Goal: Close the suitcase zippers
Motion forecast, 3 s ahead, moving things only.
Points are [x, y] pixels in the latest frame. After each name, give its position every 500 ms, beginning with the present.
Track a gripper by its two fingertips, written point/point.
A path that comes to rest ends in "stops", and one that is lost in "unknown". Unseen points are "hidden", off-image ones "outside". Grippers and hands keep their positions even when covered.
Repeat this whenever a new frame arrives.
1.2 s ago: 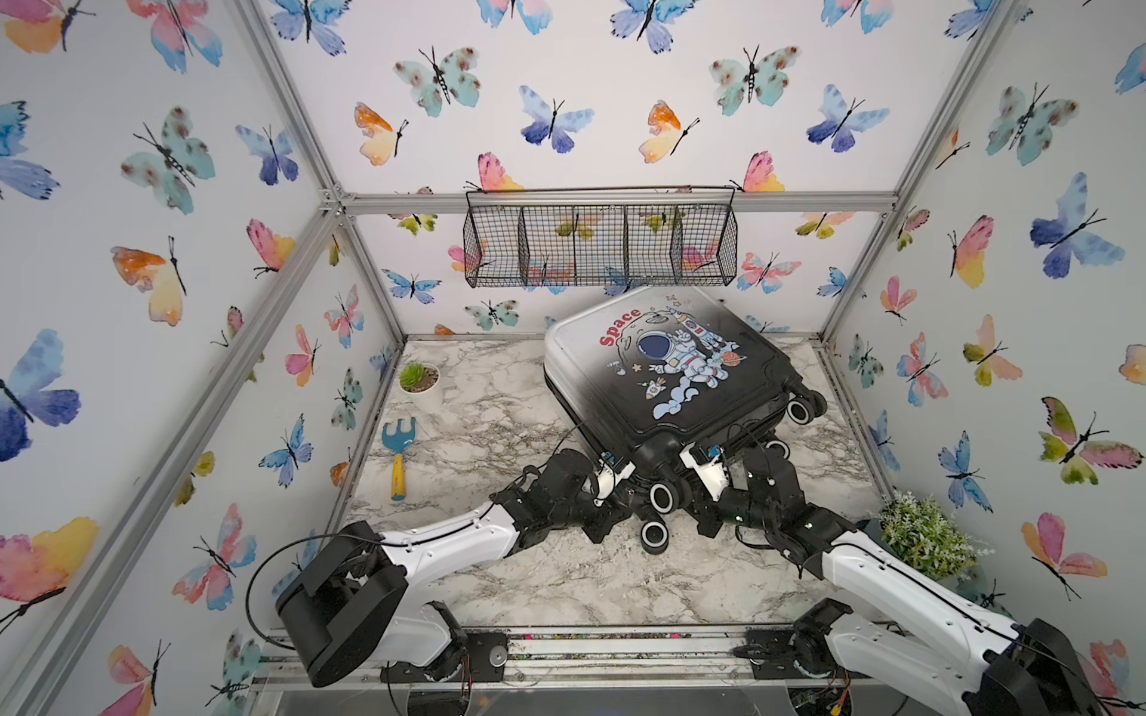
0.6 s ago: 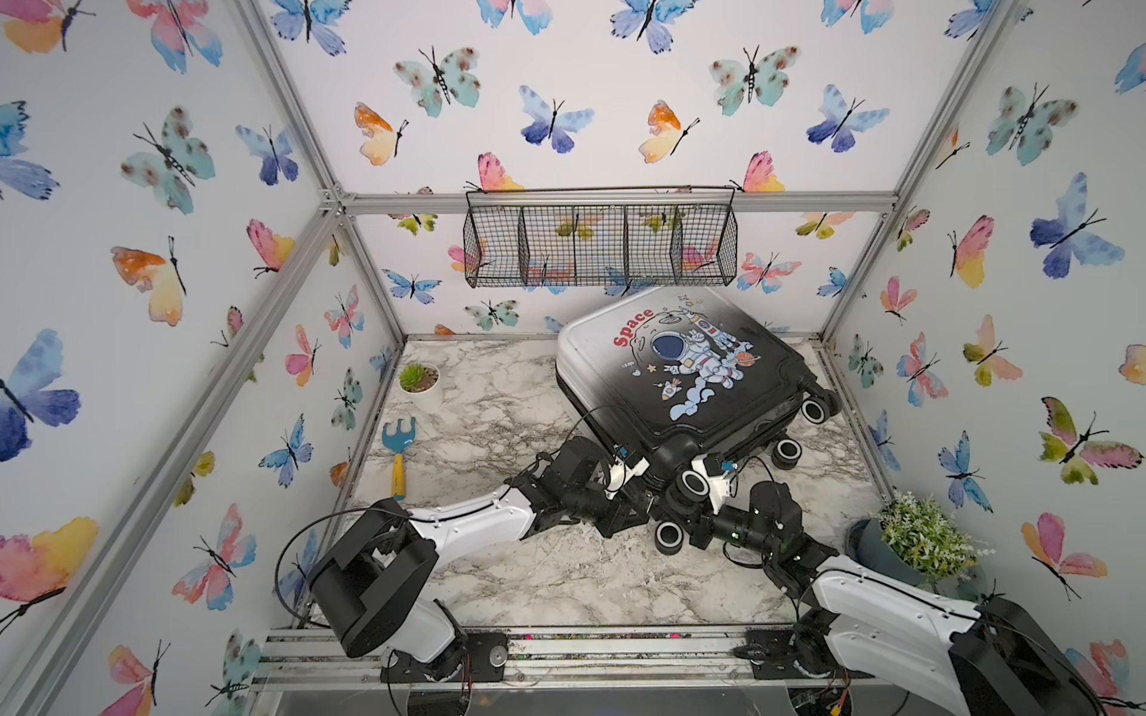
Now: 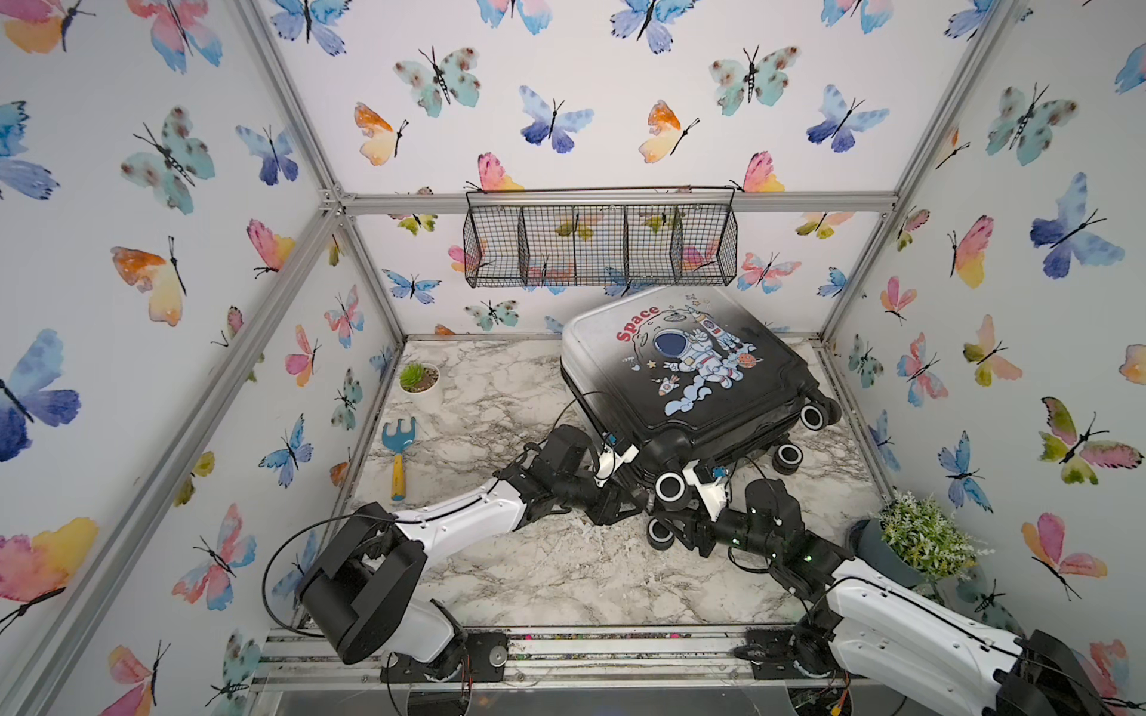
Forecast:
robot's left gripper: [631, 499]/[642, 509] [576, 463]/[604, 480] [442, 423]/[492, 421] [434, 429]/[483, 421] stops
robot's right gripper: [657, 513]/[667, 500] [675, 485]/[708, 458] [735, 397]/[781, 394] [828, 397]/[873, 420] [793, 434]/[832, 454] [800, 409]/[836, 421] [753, 407]/[785, 397]

